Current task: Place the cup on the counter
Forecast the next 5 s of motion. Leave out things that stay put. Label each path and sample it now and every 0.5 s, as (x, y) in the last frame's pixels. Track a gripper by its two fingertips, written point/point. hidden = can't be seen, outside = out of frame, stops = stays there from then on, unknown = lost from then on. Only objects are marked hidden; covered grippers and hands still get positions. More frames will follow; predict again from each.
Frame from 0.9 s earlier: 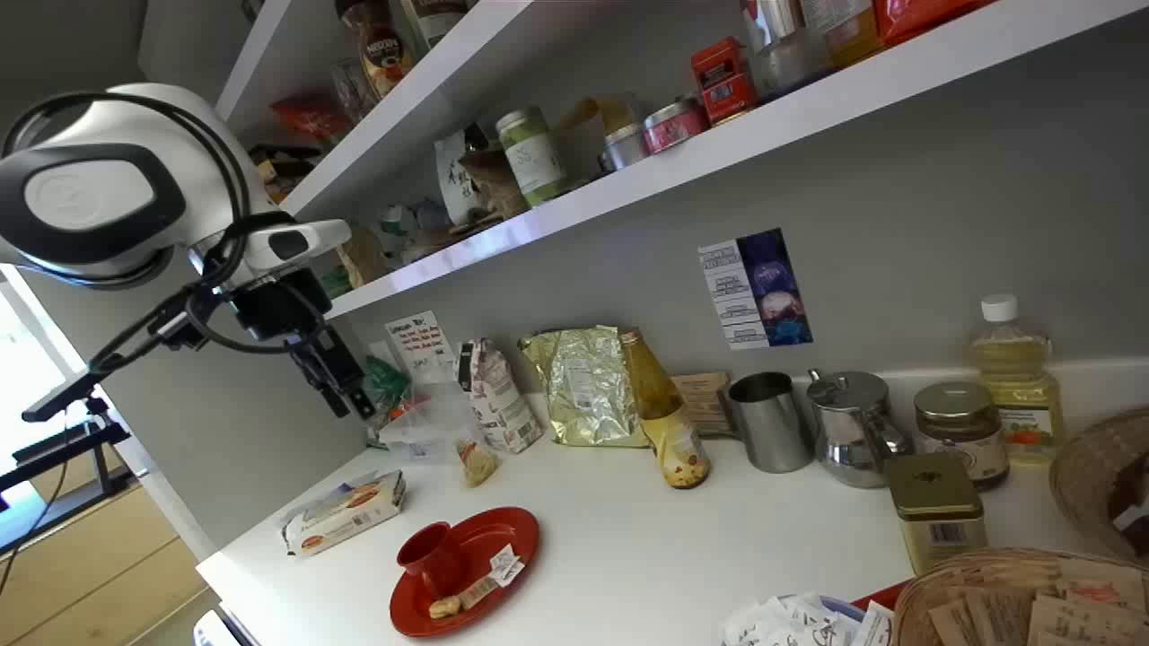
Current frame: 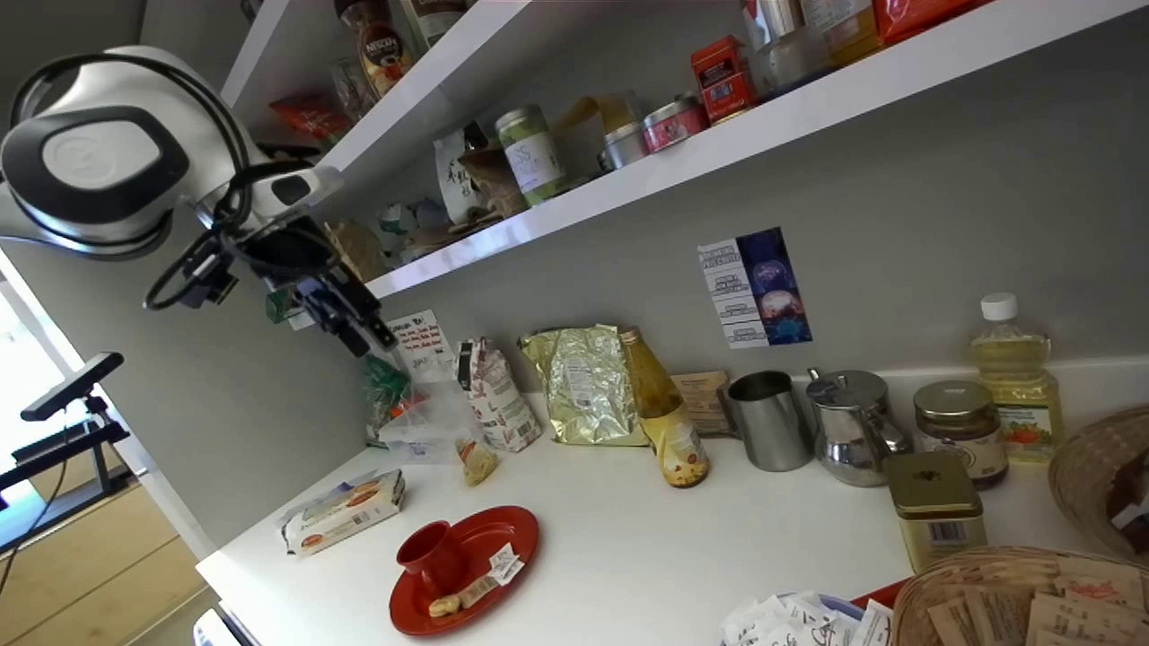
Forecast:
red cup: (433, 560) (433, 560) (433, 560) (433, 560) (433, 560) (433, 560) (433, 560) (433, 560) (442, 558) (448, 547) (445, 501)
gripper: (394, 348)/(369, 354) (438, 355)/(407, 364) (468, 440)/(431, 445) (467, 488)/(427, 498) (459, 507)/(417, 523) (465, 519)/(422, 535) (472, 527)/(429, 542) (478, 543)/(440, 556) (471, 548)/(459, 552) (471, 546)/(467, 547) (468, 488)/(464, 489)

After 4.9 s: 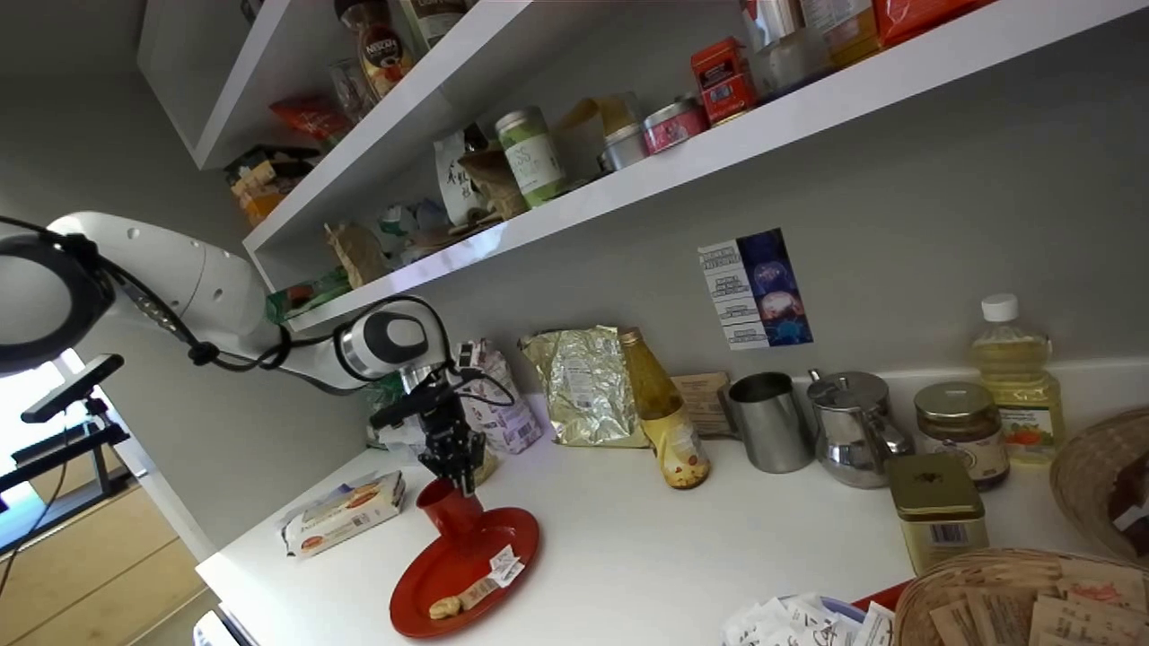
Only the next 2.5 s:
red cup: (451, 508) (408, 470) (373, 491) (377, 516) (385, 519) (393, 523)
gripper: (471, 498)/(467, 499) (429, 455)/(425, 457) (390, 477)/(387, 479) (399, 502)/(396, 504) (406, 512)/(402, 514) (412, 507)/(409, 508)

